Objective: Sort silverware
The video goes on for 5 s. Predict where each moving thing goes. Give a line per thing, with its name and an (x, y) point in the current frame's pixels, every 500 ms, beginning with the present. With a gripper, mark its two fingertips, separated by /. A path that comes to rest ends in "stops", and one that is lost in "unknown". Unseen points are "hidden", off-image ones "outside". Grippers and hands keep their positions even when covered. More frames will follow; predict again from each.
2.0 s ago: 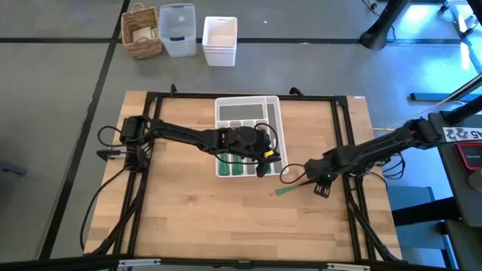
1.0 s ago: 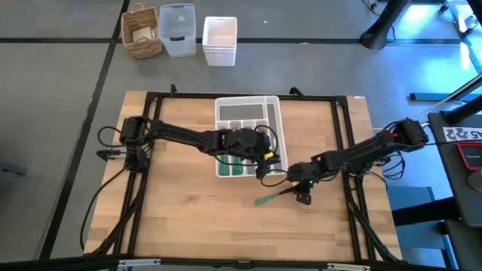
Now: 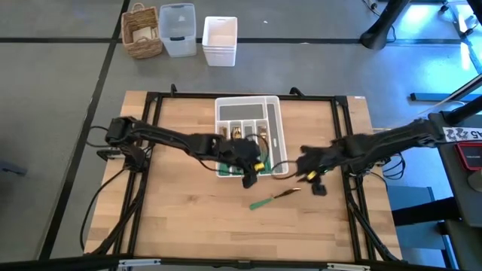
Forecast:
gold knife with green handle: (275, 198) (275, 198) (275, 198) (275, 198) (275, 198) (274, 196) (265, 197) (258, 198) stops
robot's left gripper: (263, 165)/(264, 169) (276, 187)/(278, 191) (274, 195)/(275, 203) (271, 194)/(271, 203) (268, 195)/(269, 203) (263, 195)/(264, 200) (250, 197)/(250, 200) (239, 200)/(240, 204) (241, 197)/(242, 200) (242, 197)/(242, 197) (248, 195)/(250, 198)
robot's right gripper: (297, 183)/(296, 178) (327, 151)/(326, 145) (347, 142)/(346, 137) stops

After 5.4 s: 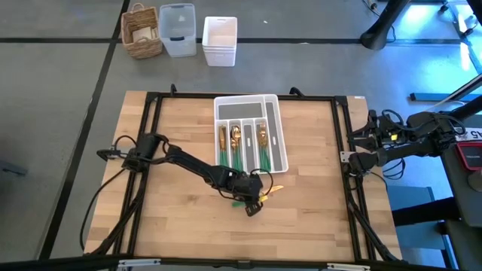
gold knife with green handle: (258, 196) (258, 195) (258, 195) (258, 195) (258, 195) (256, 194) (253, 194) (249, 194) (251, 191) (246, 178) (229, 151)
robot's left gripper: (257, 196)/(259, 200) (257, 194)/(259, 198) (258, 193)/(259, 197) (254, 192)/(256, 196) (254, 191)/(256, 195) (248, 190)/(249, 194) (243, 193)/(243, 194) (243, 193)/(243, 194) (245, 191)/(246, 192) (251, 177)/(252, 178) (233, 151)/(234, 151)

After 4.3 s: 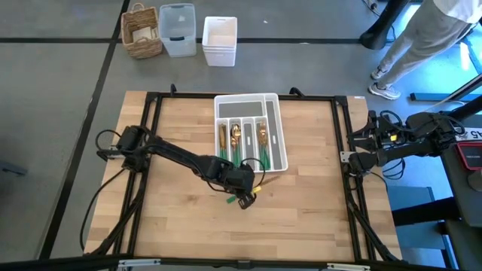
gold knife with green handle: (253, 189) (236, 162) (225, 146) stops
robot's left gripper: (248, 188)/(249, 189) (243, 158)/(244, 158) (224, 143)/(226, 143) (221, 147)/(222, 147) (222, 150)/(227, 149) (222, 136)/(228, 137) (175, 109)/(181, 112) (162, 116)/(167, 119) (178, 128)/(181, 132) (185, 137)/(187, 142) (187, 137)/(189, 143)
robot's right gripper: (346, 143)/(345, 137) (346, 143)/(345, 137) (361, 134)/(360, 129) (363, 134)/(362, 129) (363, 135)/(362, 129) (374, 129)/(373, 124) (352, 126)/(353, 122) (340, 126)/(342, 122) (319, 134)/(320, 131) (309, 141)/(310, 138) (307, 141)/(308, 138)

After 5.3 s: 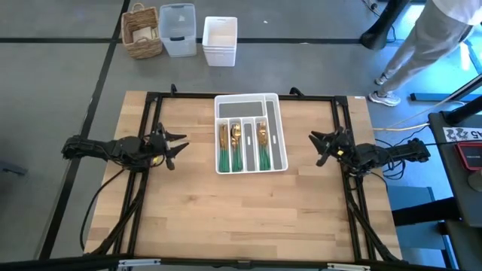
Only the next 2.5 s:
robot's right gripper: (309, 136)/(311, 133) (304, 141)/(306, 138) (298, 159)/(299, 154) (298, 165)/(298, 160) stops

